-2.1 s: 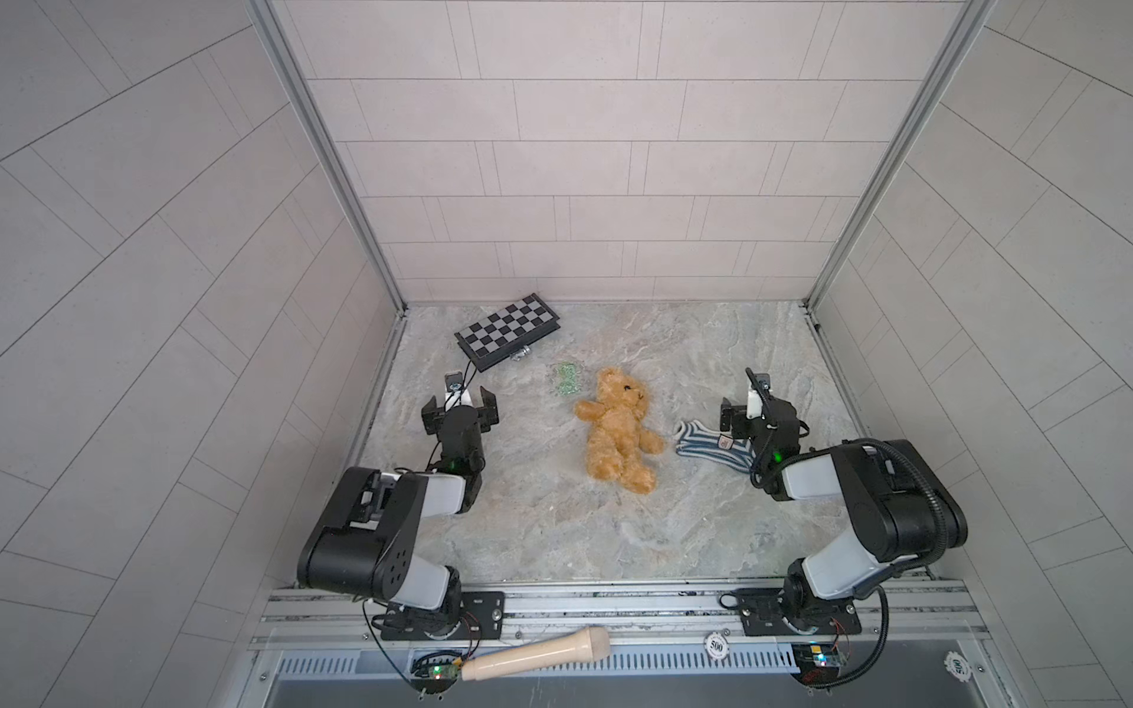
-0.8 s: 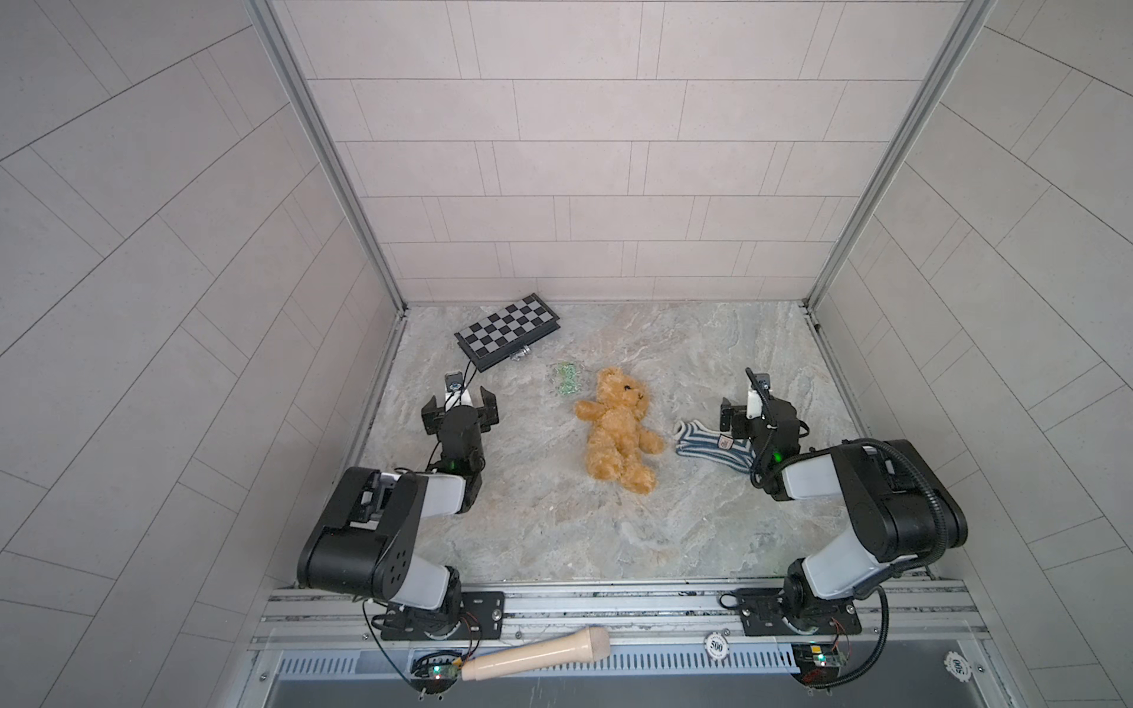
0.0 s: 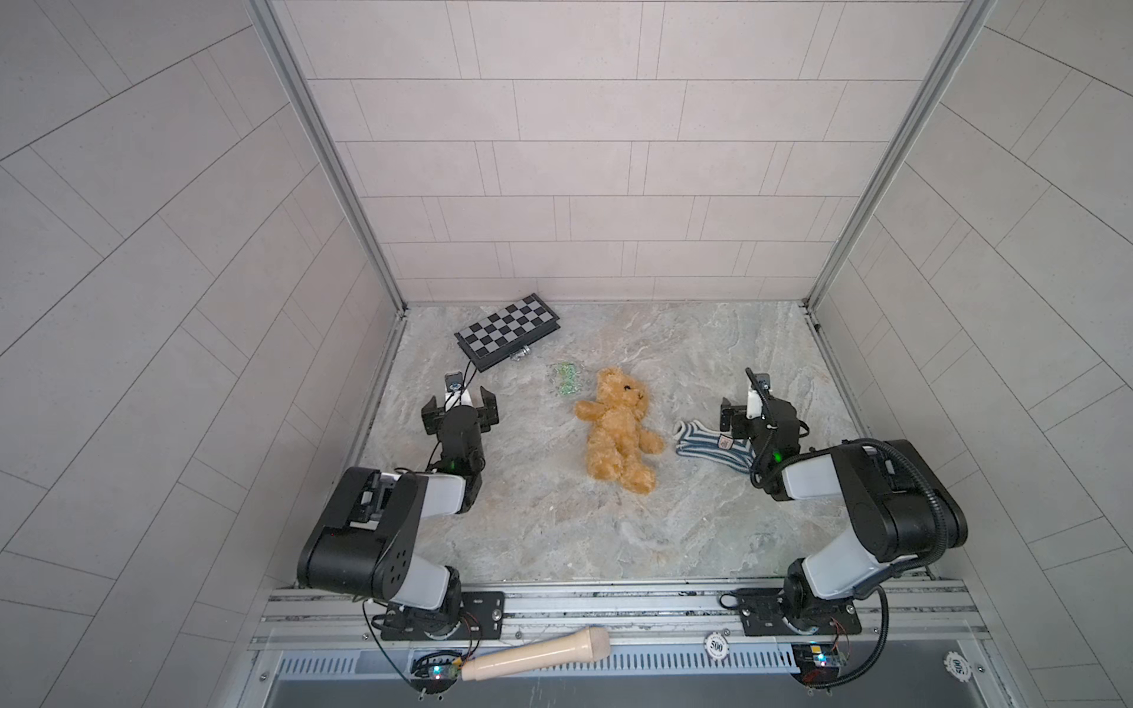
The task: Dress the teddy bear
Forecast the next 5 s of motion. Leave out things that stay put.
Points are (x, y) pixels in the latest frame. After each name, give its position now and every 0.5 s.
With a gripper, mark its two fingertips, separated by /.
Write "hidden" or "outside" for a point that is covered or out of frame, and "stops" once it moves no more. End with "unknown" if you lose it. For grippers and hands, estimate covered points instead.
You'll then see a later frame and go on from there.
brown teddy bear: (618, 430) (618, 430) (618, 430) (618, 430) (618, 430) (615, 431) (601, 438) (587, 444) (575, 452) (573, 466) (574, 479)
blue and white striped shirt: (717, 446) (717, 446) (717, 446) (717, 446) (716, 446) (712, 446) (706, 446) (699, 446) (691, 446) (678, 443) (669, 441)
left gripper: (430, 398)/(485, 388) (430, 398)/(485, 388) (430, 396)/(485, 386) (460, 392)/(512, 382) (604, 402)/(620, 418) (647, 415)/(650, 449) (618, 427)/(625, 457) (588, 438)/(600, 465) (564, 450)/(580, 474) (562, 462)/(577, 488) (563, 471)/(577, 501)
right gripper: (724, 400)/(772, 395) (724, 400)/(772, 395) (724, 400)/(772, 395) (733, 390)/(775, 394) (701, 418)/(712, 445) (692, 436)/(699, 464) (683, 438)/(690, 467) (675, 441)/(682, 469) (664, 442)/(671, 470) (646, 439)/(655, 464) (638, 435)/(649, 459)

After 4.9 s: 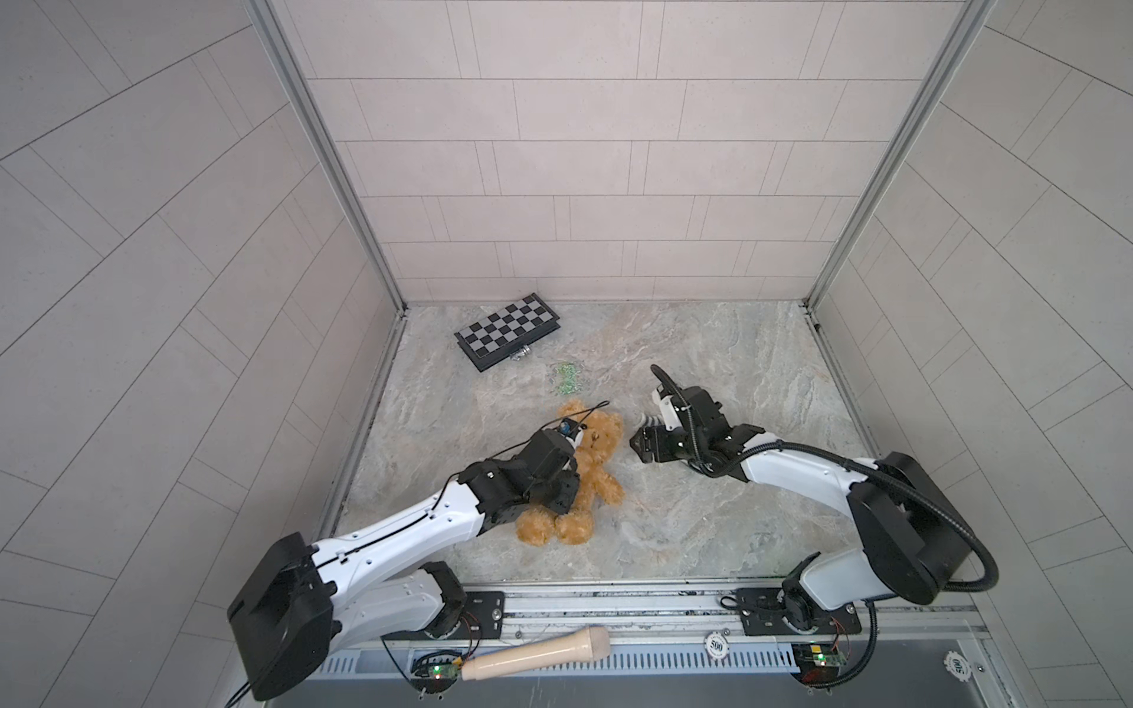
brown teddy bear: (572, 476) (581, 490) (588, 503) (580, 491) (573, 480) (565, 473) (557, 474) (552, 476) stops
left gripper: (559, 471)/(575, 499) (577, 471)/(586, 508) (604, 464)/(609, 499) (586, 463)/(596, 494) (568, 462)/(583, 490) (554, 462)/(571, 488) (544, 463)/(562, 490) (538, 466)/(556, 492) stops
right gripper: (632, 437)/(643, 460) (664, 427)/(674, 453) (671, 430)/(682, 457) (664, 434)/(674, 460) (657, 438)/(667, 463) (647, 443)/(657, 467) (631, 448)/(643, 472) (631, 447)/(643, 471) (639, 446)/(650, 468) (645, 446)/(656, 467) (650, 442)/(660, 464)

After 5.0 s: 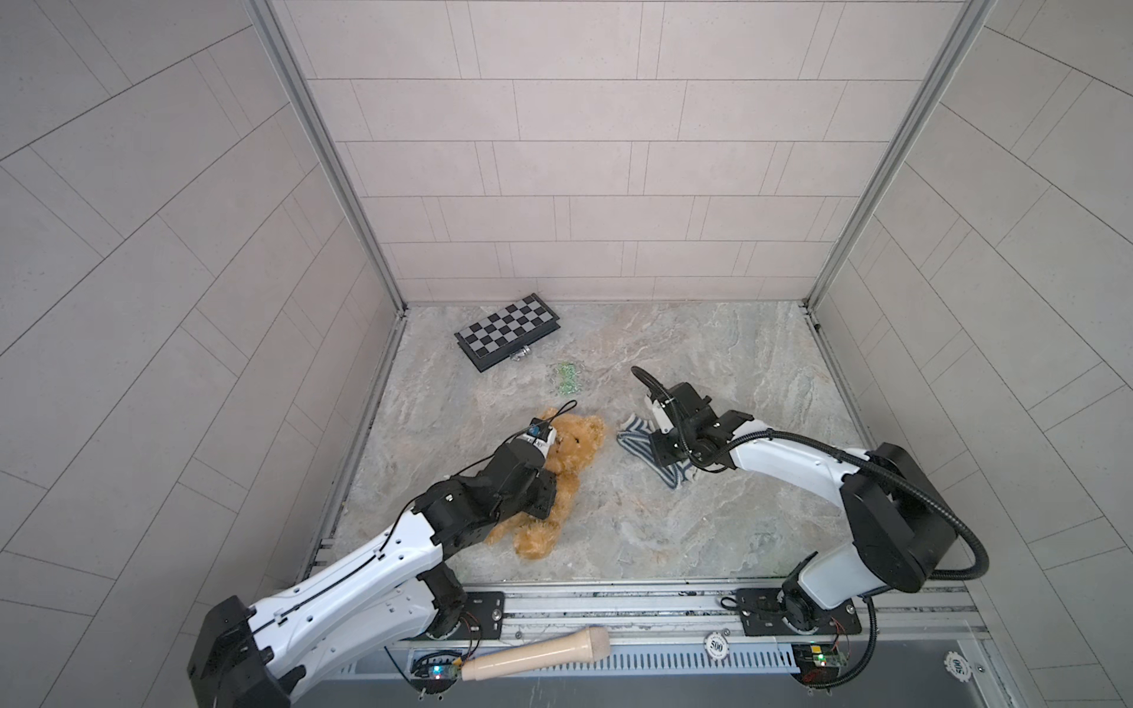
brown teddy bear: (552, 485) (579, 515) (588, 513) (582, 503) (585, 497) (587, 492) (585, 482) (578, 467) (567, 464) stops
blue and white striped shirt: (651, 451) (648, 451) (637, 453) (632, 453) (631, 445) (629, 437) (625, 423) (617, 403) (607, 399) stops
left gripper: (540, 474)/(556, 499) (572, 499)/(577, 527) (584, 499)/(586, 529) (584, 489)/(588, 515) (583, 488)/(589, 512) (581, 487)/(590, 508) (577, 481)/(590, 499) (567, 468)/(585, 481) (555, 462)/(572, 473) stops
right gripper: (650, 442)/(660, 464) (648, 448)/(657, 469) (639, 441)/(648, 451) (637, 444)/(644, 453) (632, 442)/(638, 450) (626, 440)/(632, 448) (618, 435)/(623, 442) (605, 425)/(609, 432) (607, 419)/(611, 426) (623, 390)/(626, 397) (613, 388)/(616, 395)

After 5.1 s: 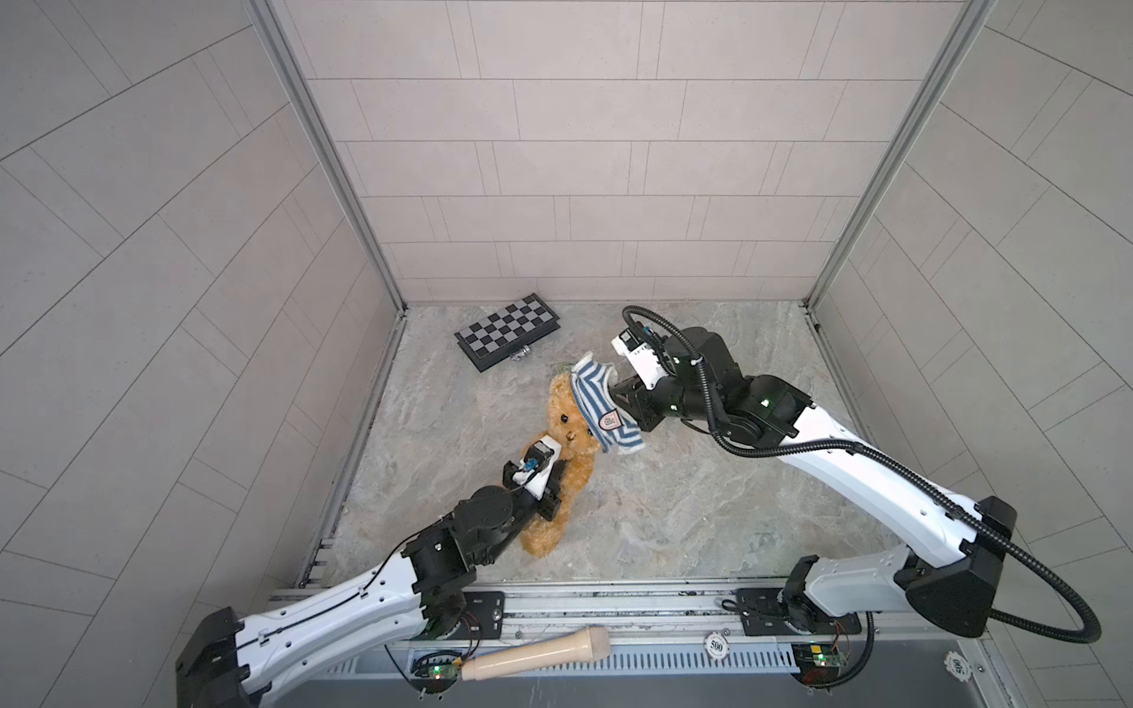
brown teddy bear: (563, 460) (563, 462) (563, 464) (565, 467) (580, 454) (595, 441) (602, 435) (599, 438) (598, 439) (597, 442) (595, 449)
blue and white striped shirt: (605, 405) (604, 411) (600, 412) (605, 421) (609, 421) (612, 420) (614, 421) (613, 426) (611, 427) (602, 431) (596, 438)
left gripper: (549, 462)/(565, 473) (549, 462)/(566, 473) (551, 464)/(568, 474) (554, 466)/(572, 476) (570, 456)/(582, 465) (585, 446)/(592, 454) (594, 434)/(597, 443) (593, 418)/(595, 432) (594, 415)/(595, 425) (574, 412)/(574, 419) (555, 412)/(555, 419)
right gripper: (609, 389)/(612, 396) (595, 395)/(597, 407) (586, 398)/(589, 412) (593, 409)/(597, 421) (603, 414)/(607, 425) (613, 420)/(617, 428) (619, 425)/(622, 432) (616, 429)/(620, 436) (615, 431)/(619, 438) (612, 437)/(615, 443) (608, 447)/(612, 452)

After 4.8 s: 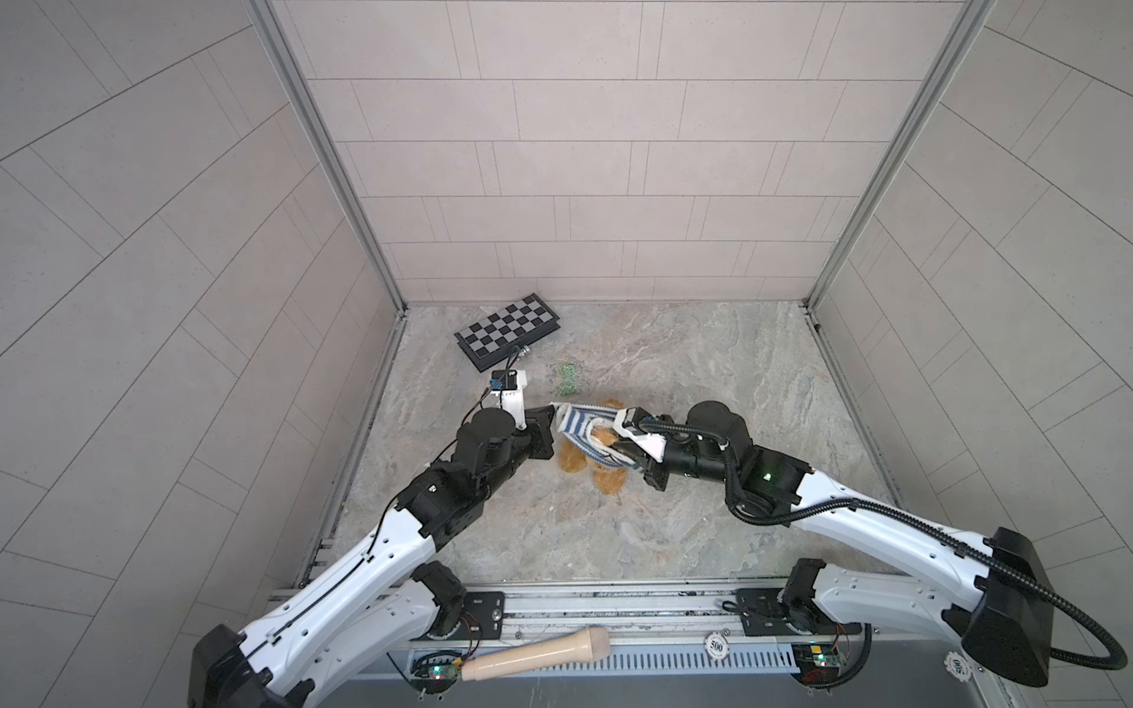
brown teddy bear: (597, 446) (593, 454) (597, 460) (598, 474) (588, 466) (591, 453) stops
blue and white striped shirt: (595, 434) (597, 445) (600, 457) (602, 457) (593, 442) (597, 435) (595, 433) (596, 433) (598, 436) stops
left gripper: (556, 407)/(556, 414) (554, 420)/(554, 427) (556, 435)/(556, 442) (554, 435)/(554, 442) (561, 442)/(563, 450) (572, 455)/(574, 460) (592, 450)/(593, 456) (594, 450)/(594, 456) (586, 452)/(586, 457) stops
right gripper: (609, 442)/(612, 448) (607, 454)/(611, 459) (616, 466)/(620, 471) (621, 460)/(625, 466) (609, 427)/(612, 434) (612, 421)/(616, 428) (610, 423)/(614, 430) (610, 424)/(613, 431) (611, 428)/(614, 435) stops

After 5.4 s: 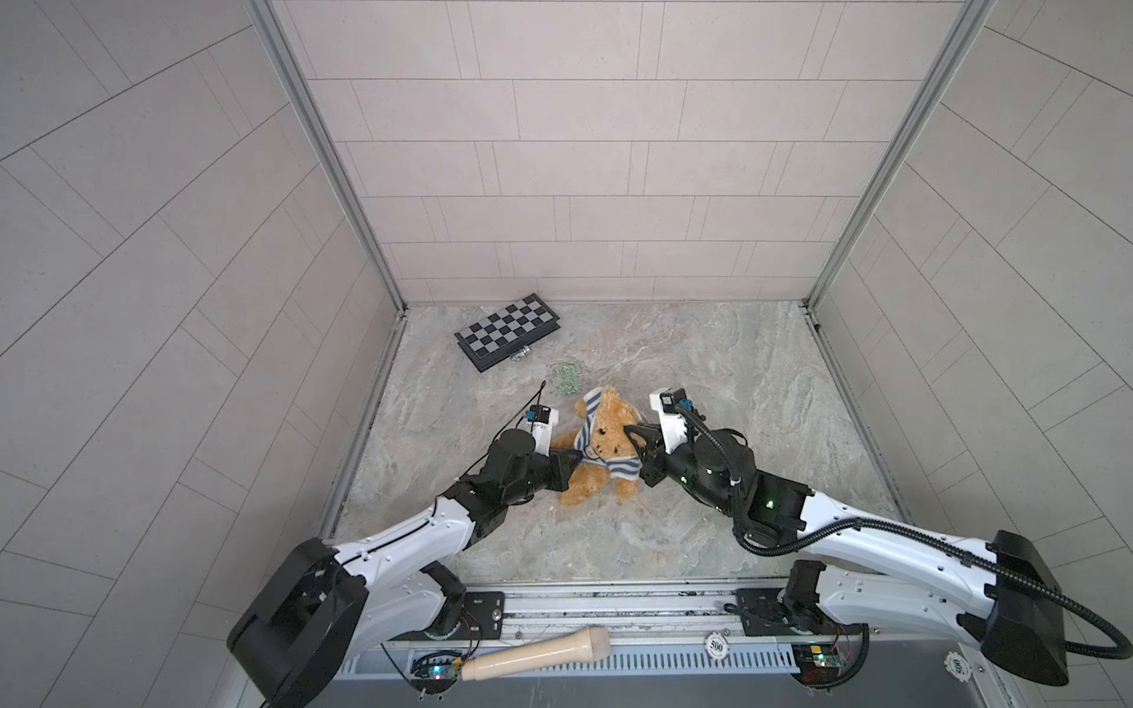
brown teddy bear: (598, 446) (604, 427) (604, 420) (604, 415) (606, 414) (611, 414) (604, 412) (603, 406) (605, 411) (605, 450) (611, 483)
blue and white striped shirt: (607, 442) (611, 425) (613, 417) (615, 412) (617, 411) (623, 412) (614, 409) (612, 403) (613, 406) (610, 438) (612, 467)
left gripper: (582, 450)/(582, 457) (598, 462)/(602, 467) (620, 453)/(625, 460) (634, 447)/(640, 453) (635, 444)/(640, 450) (639, 444)/(644, 451) (628, 447)/(634, 453) (621, 449)/(628, 455) (606, 449)/(610, 455) (580, 442)/(582, 447) (575, 435)/(577, 441)
right gripper: (623, 425)/(627, 432) (632, 407)/(635, 414) (632, 402)/(635, 409) (632, 399)/(635, 406) (632, 401)/(636, 408) (634, 404)/(637, 411) (641, 404)/(644, 411) (648, 396)/(651, 403) (645, 392)/(647, 399) (634, 420)/(635, 426) (634, 448)/(635, 453)

